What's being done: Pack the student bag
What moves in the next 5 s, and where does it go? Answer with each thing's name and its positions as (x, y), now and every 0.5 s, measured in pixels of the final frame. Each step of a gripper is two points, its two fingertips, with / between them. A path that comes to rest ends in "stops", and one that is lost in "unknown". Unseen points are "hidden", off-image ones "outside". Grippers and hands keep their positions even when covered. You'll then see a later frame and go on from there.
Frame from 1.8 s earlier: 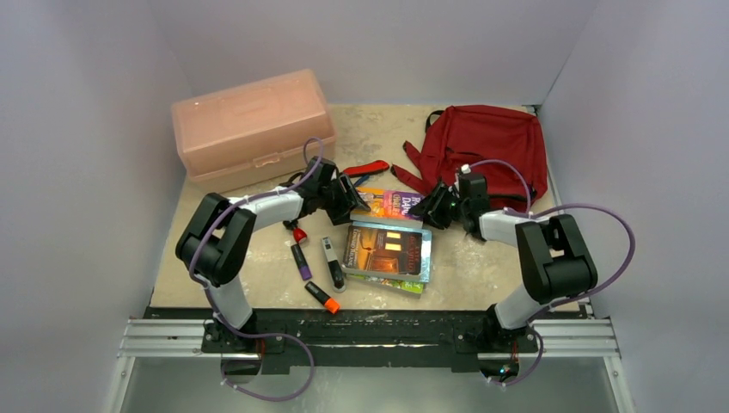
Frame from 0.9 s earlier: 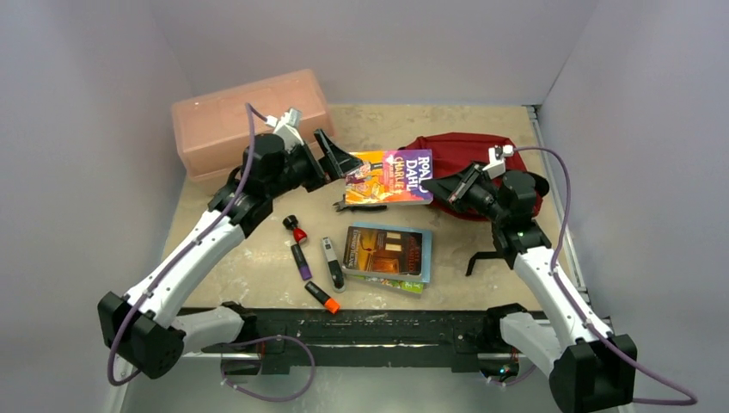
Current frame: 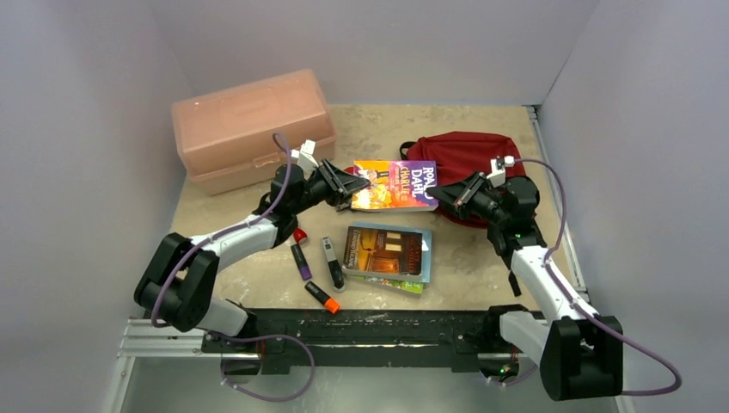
orange and purple Roald Dahl book: (394, 186) (385, 181) (392, 205) (420, 209) (461, 198) (503, 186) (592, 191) (602, 207) (611, 219) (597, 222) (571, 226)
robot's left gripper: (366, 184)/(367, 182) (360, 175)/(361, 174) (383, 177)/(384, 178) (385, 202)/(385, 203) (390, 207)/(390, 208) (355, 166)/(374, 173) (452, 205)/(462, 222) (492, 214)/(503, 230) (492, 225)/(499, 232) (498, 214)/(500, 215) (495, 208)/(495, 208)
robot's right gripper: (428, 190)/(428, 191) (430, 209)/(451, 215) (429, 219)/(447, 218) (424, 252)/(431, 238) (419, 255)/(419, 254) (489, 209)/(492, 209) (563, 212)/(566, 213) (570, 227)/(574, 228) (577, 239)/(580, 240) (571, 241)/(573, 242) (550, 244)/(553, 245)

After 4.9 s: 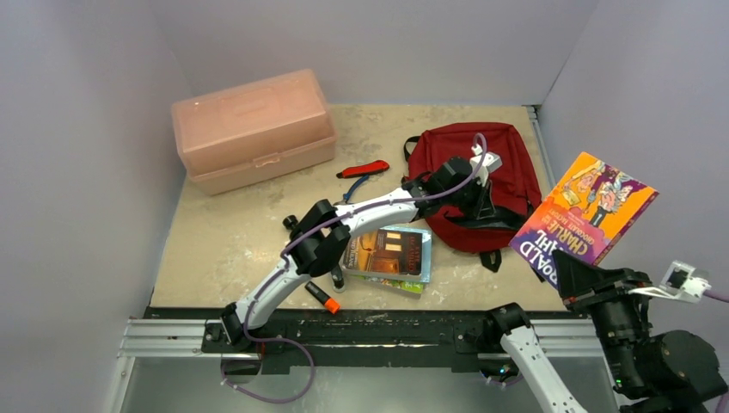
orange and purple Roald Dahl book: (583, 224) (499, 236) (463, 234) (461, 229) (458, 223) (468, 219) (465, 217) (460, 209) (465, 194) (471, 197) (474, 192)
robot's left gripper: (495, 211)/(495, 211) (497, 171)/(497, 171) (488, 168)/(488, 168) (483, 170)/(483, 170) (478, 180)/(478, 180) (482, 186)/(482, 186) (484, 189)/(484, 189) (483, 194)/(483, 194) (490, 189)/(490, 189) stops
robot's right gripper: (557, 242)/(559, 243) (478, 268)/(480, 270) (454, 251)/(455, 253) (454, 242)/(455, 244) (461, 239)/(461, 242) (471, 219)/(482, 235) (480, 231)/(482, 235) (476, 215)/(476, 216) (483, 202)/(483, 203) (488, 198)/(493, 213) (489, 207)/(489, 208)

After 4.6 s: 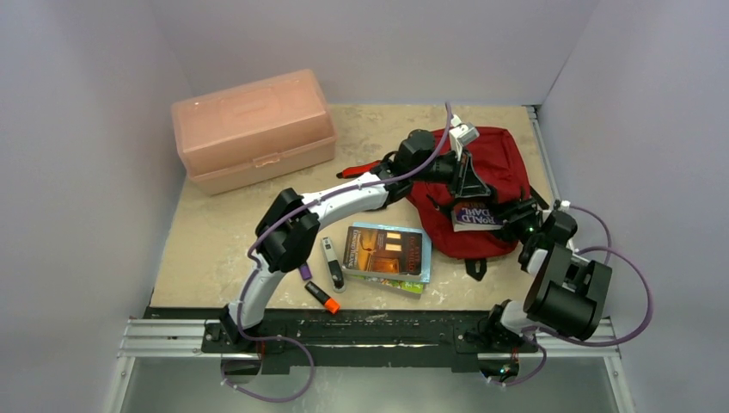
orange and purple Roald Dahl book: (473, 200) (475, 189) hidden hidden hidden hidden hidden hidden (478, 184) (482, 191) hidden
red backpack: (470, 191) (470, 191) (463, 193) (458, 194) (454, 191) (451, 188) (451, 184) (454, 180) (472, 187) (477, 193) (477, 193)
robot's left gripper: (491, 191)/(491, 191) (491, 194)/(491, 194) (495, 200)/(495, 200) (486, 194)/(486, 194) (440, 164)/(457, 173) (386, 145)/(408, 142) (401, 151)/(417, 147) (409, 150)/(424, 147) (409, 144)/(428, 141) (428, 187)/(442, 186) (451, 203)/(461, 205)
robot's right gripper: (488, 204)/(490, 216) (489, 205)/(488, 206) (481, 183)/(480, 185) (473, 184)/(474, 185) (470, 184)/(471, 185) (469, 184)/(469, 185) (463, 178)/(463, 179) (465, 169)/(471, 183) (496, 183)/(516, 201) (491, 190)/(503, 209) (498, 218)/(514, 236)

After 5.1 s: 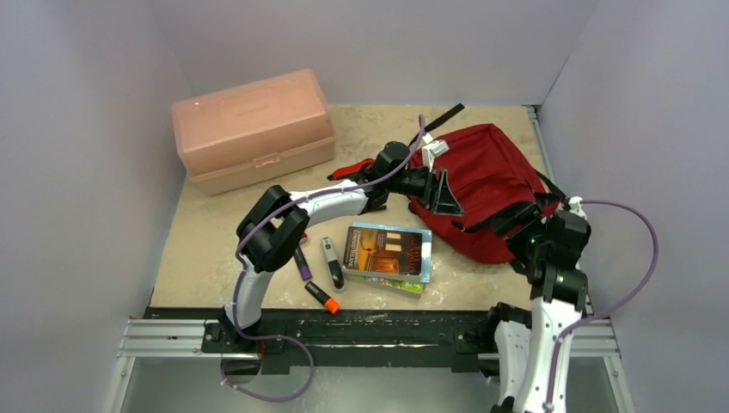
robot's left gripper: (454, 206)/(463, 211) (455, 219)/(465, 227) (459, 222)/(467, 231) (454, 212)/(467, 217) (457, 230)/(467, 233) (458, 231)/(465, 232) (461, 233)/(470, 231) (465, 236)/(469, 234) (464, 239)/(466, 239) (442, 214)/(442, 214) (410, 186)/(422, 187)
robot's right gripper: (495, 221)/(511, 238) (483, 222)/(495, 240) (487, 214)/(494, 225) (491, 226)/(491, 226) (490, 226)/(490, 226) (490, 226)/(490, 226) (490, 226)/(490, 226) (490, 226)/(490, 226) (489, 227)/(489, 227) (492, 228)/(492, 228) (481, 214)/(481, 214)

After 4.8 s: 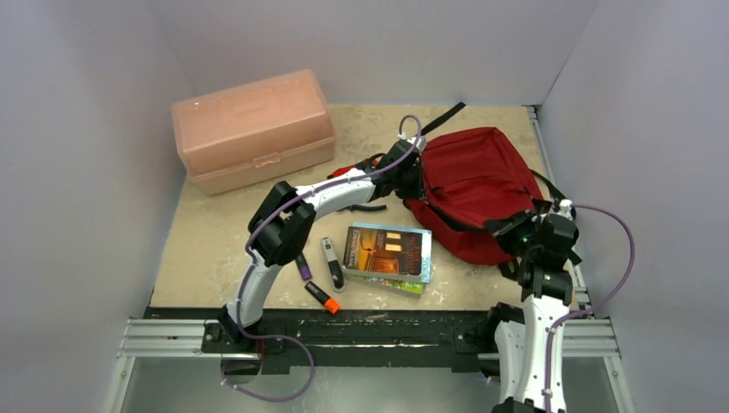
dark brown and orange book: (383, 251) (383, 251) (383, 251) (383, 251) (383, 251) (382, 251) (382, 248) (382, 243) (379, 238) (382, 238) (385, 230)
robot's left gripper: (423, 194)/(424, 194) (389, 184)/(409, 185) (338, 235)/(358, 238) (330, 243)/(352, 245) (346, 240)/(367, 242) (347, 245)/(368, 247) (351, 240)/(357, 240) (358, 228)/(359, 228) (353, 221)/(353, 222) (355, 220)/(355, 221) (326, 184)/(354, 197)
robot's right gripper: (488, 222)/(488, 222) (479, 176)/(479, 176) (481, 192)/(497, 202) (450, 210)/(469, 212) (413, 252)/(425, 254) (412, 252)/(419, 253) (412, 252)/(418, 253) (404, 245)/(424, 248) (386, 207)/(405, 194) (377, 231)/(380, 219) (381, 215)/(382, 214)

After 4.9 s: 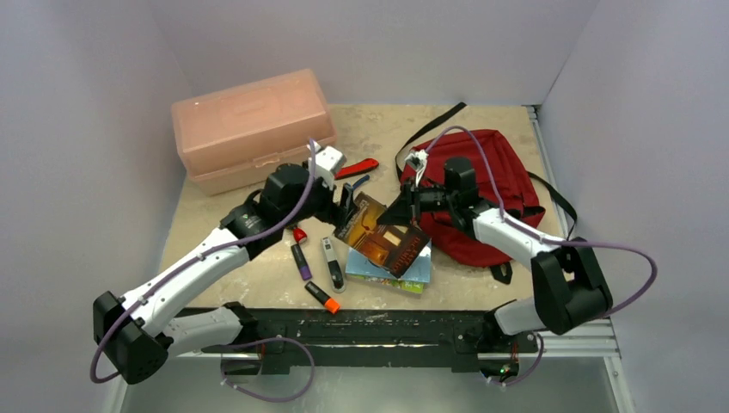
dark brown and orange book: (383, 234) (404, 204) (407, 192) (410, 178) (413, 165) (451, 163) (542, 185) (574, 230) (533, 238) (500, 224) (483, 208)
robot's left gripper: (333, 192)/(357, 205) (336, 181)/(359, 177) (377, 176)/(379, 173) (377, 165)/(376, 165) (379, 139)/(378, 138) (393, 155)/(397, 148) (422, 191)/(448, 209) (480, 204)/(501, 232) (488, 210)/(488, 210) (486, 181)/(486, 181) (486, 181)/(486, 181)
robot's right gripper: (379, 220)/(379, 219) (409, 187)/(409, 187) (414, 174)/(413, 175) (415, 177)/(416, 181) (419, 190)/(415, 193) (444, 173)/(444, 174) (533, 210)/(536, 212) (560, 248)/(563, 250) (536, 255)/(539, 257) (483, 242)/(485, 244) (483, 212)/(485, 215)

